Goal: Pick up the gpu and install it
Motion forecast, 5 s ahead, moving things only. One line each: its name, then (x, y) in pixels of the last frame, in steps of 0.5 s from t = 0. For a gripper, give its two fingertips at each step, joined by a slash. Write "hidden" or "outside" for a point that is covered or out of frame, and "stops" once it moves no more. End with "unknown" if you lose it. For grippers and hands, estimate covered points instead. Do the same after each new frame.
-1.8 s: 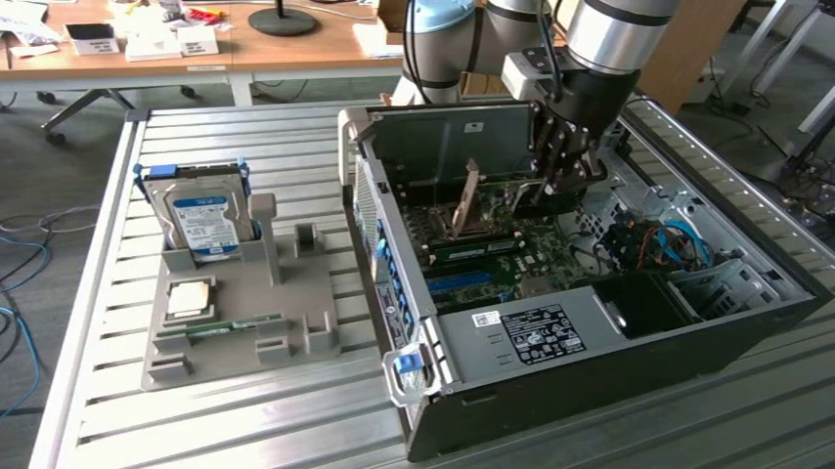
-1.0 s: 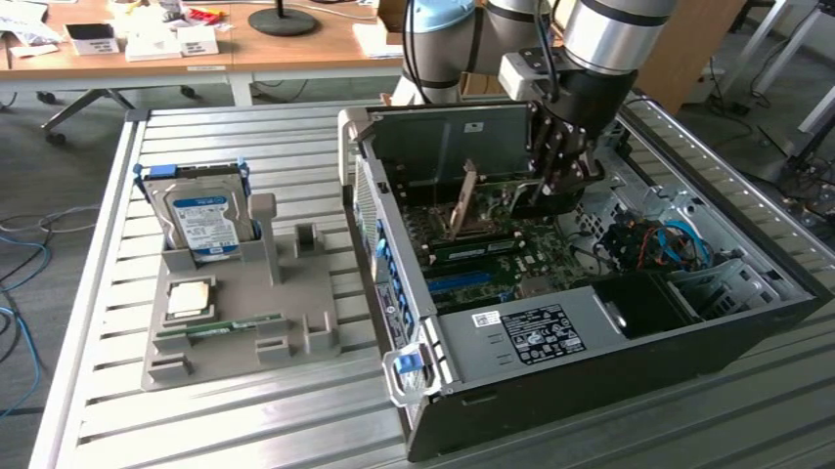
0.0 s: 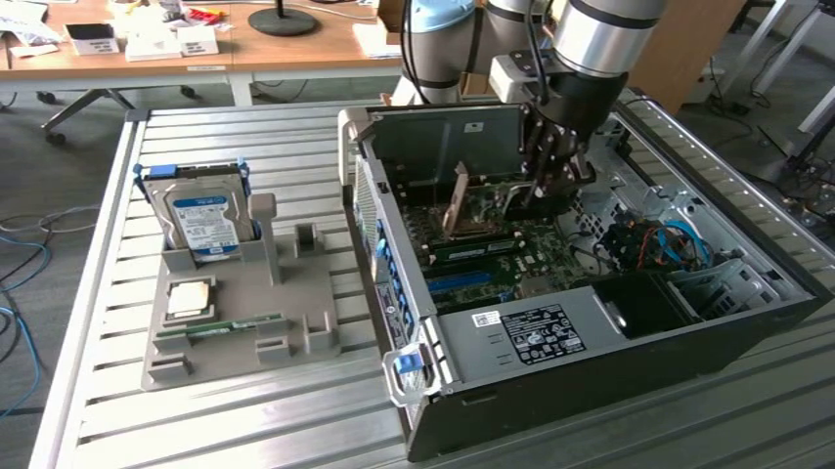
graphics card with metal bracket: (509, 203) (508, 206) (507, 210) (506, 213) (506, 214) (505, 216) (503, 218) (501, 221) (498, 225) stops
gripper: (526, 195)/(532, 205) (526, 198)/(532, 208) (526, 201)/(532, 211) (526, 202)/(532, 212) (526, 202)/(531, 213) (525, 204)/(531, 214) (524, 207)/(529, 217) (521, 210)/(526, 220) (520, 215)/(525, 225) stops

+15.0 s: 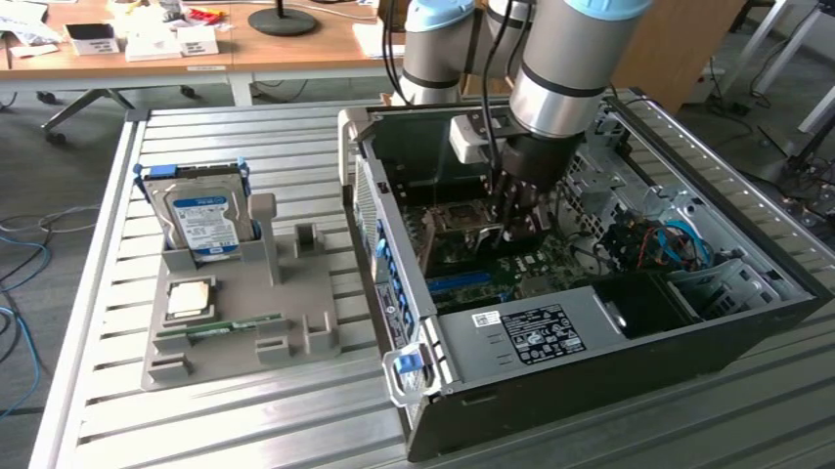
graphics card with metal bracket: (479, 246) (476, 249) (474, 251) (471, 252) (470, 253) (469, 254) stops
gripper: (497, 235)/(502, 246) (494, 238)/(499, 249) (492, 240)/(497, 250) (488, 241)/(493, 252) (487, 243)/(492, 254) (486, 245)/(491, 255) (482, 246)/(487, 257) stops

